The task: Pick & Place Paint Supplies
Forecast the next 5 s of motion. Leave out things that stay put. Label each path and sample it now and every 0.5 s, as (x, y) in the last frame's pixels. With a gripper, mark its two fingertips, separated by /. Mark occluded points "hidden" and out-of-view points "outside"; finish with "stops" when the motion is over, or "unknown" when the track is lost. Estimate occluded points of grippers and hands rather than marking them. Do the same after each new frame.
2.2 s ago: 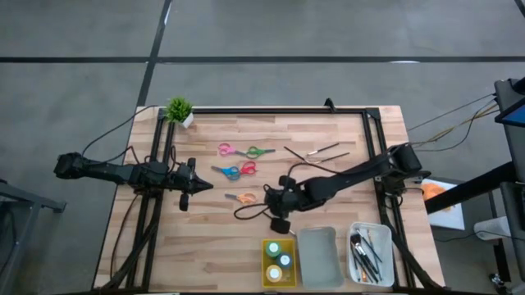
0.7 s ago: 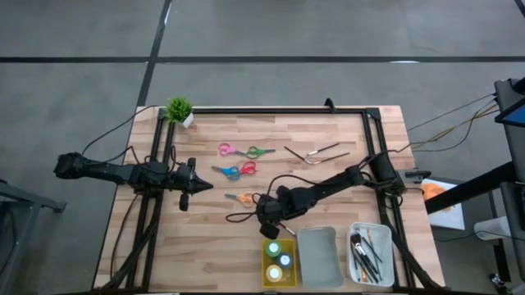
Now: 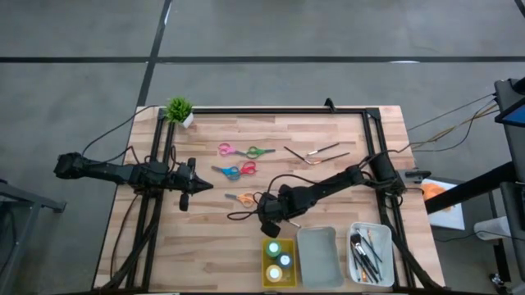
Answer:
black paintbrush with wide silver ferrule: (282, 217) (282, 217) (286, 210) (297, 200) (318, 205) (341, 224) (352, 239) (364, 254) (366, 258) stops
robot's right gripper: (271, 213)/(271, 212) (271, 213)/(271, 212) (272, 205)/(272, 205) (282, 193)/(282, 193) (308, 197)/(308, 197) (340, 224)/(340, 224) (362, 237)/(362, 237) (364, 243)/(364, 243) stops

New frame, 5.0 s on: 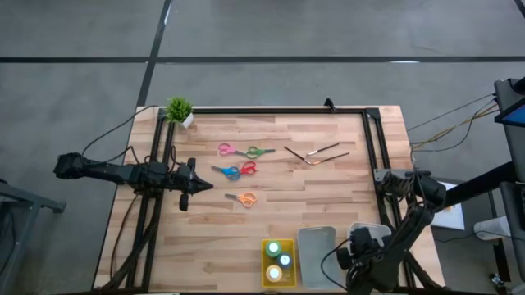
robot's right gripper: (361, 244)/(365, 243) (342, 224)/(345, 222) (327, 198)/(330, 195) (311, 173)/(313, 171) (304, 160)/(307, 157) (301, 159)/(303, 157) (300, 159)/(302, 157) (301, 162)/(303, 160) (302, 161)/(303, 160) stops

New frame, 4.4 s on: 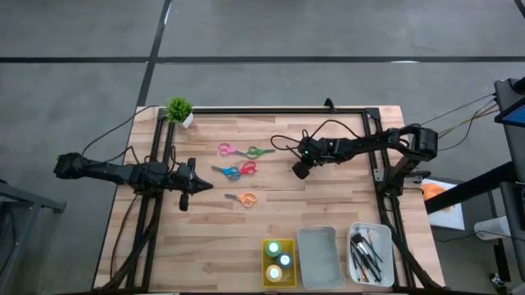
thin black paintbrush: (299, 156) (302, 157) (309, 165) (333, 184) (352, 205) hidden hidden hidden hidden hidden hidden
robot's right gripper: (302, 160)/(303, 160) (302, 156)/(302, 155) (314, 171)/(314, 170) (336, 188)/(336, 188) (356, 209)/(356, 209) (366, 239)/(367, 239) (373, 253)/(374, 253) (368, 255)/(369, 255) (366, 257)/(369, 257) (368, 251)/(371, 250) (361, 220)/(364, 219)

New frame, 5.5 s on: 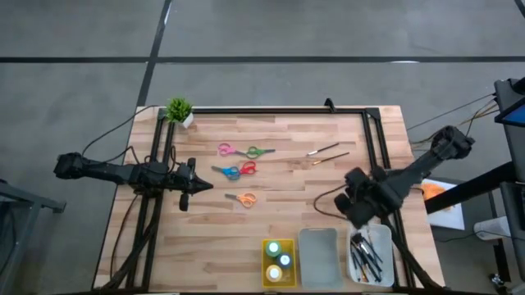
robot's right gripper: (347, 185)/(349, 183) (334, 173)/(336, 170) (332, 167)/(332, 164) (327, 165)/(327, 162) (327, 164)/(327, 161) (327, 164)/(326, 162) (325, 159)/(325, 157) stops

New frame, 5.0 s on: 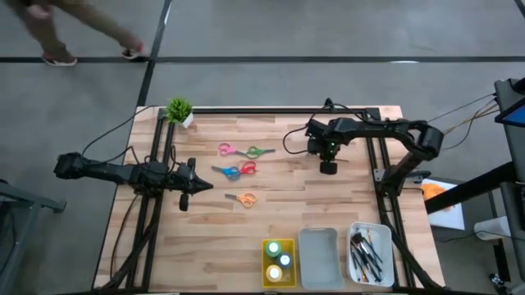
black paintbrush with gold ferrule: (330, 157) (332, 170) (336, 184) (352, 207) (366, 232) hidden (374, 261) (375, 261) (376, 259) stops
robot's right gripper: (322, 159)/(322, 158) (321, 163)/(321, 162) (328, 177)/(329, 177) (348, 199)/(348, 199) (363, 226)/(363, 226) (368, 253)/(369, 253) (375, 246)/(375, 246) (372, 245)/(372, 245) (370, 245)/(373, 244) (369, 241)/(372, 240) (359, 211)/(361, 209)

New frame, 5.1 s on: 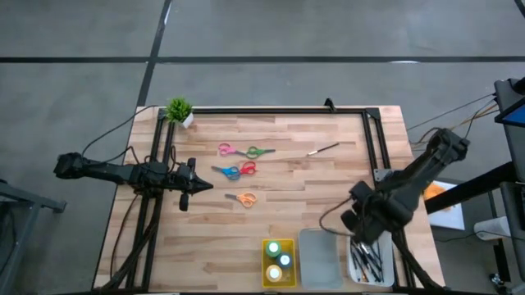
black paintbrush with silver ferrule: (323, 149) (323, 149) (323, 149) (323, 149) (323, 149) (323, 149) (323, 149) (324, 150) (324, 152) (325, 158) (336, 173)
robot's right gripper: (355, 204)/(358, 202) (338, 175)/(340, 172) (329, 160)/(329, 157) (321, 151)/(321, 148) (317, 151)/(317, 149) (317, 153)/(316, 150) (316, 153)/(316, 151) (316, 153)/(316, 152) (316, 151)/(316, 151) (315, 154)/(315, 154) (332, 169)/(333, 169)

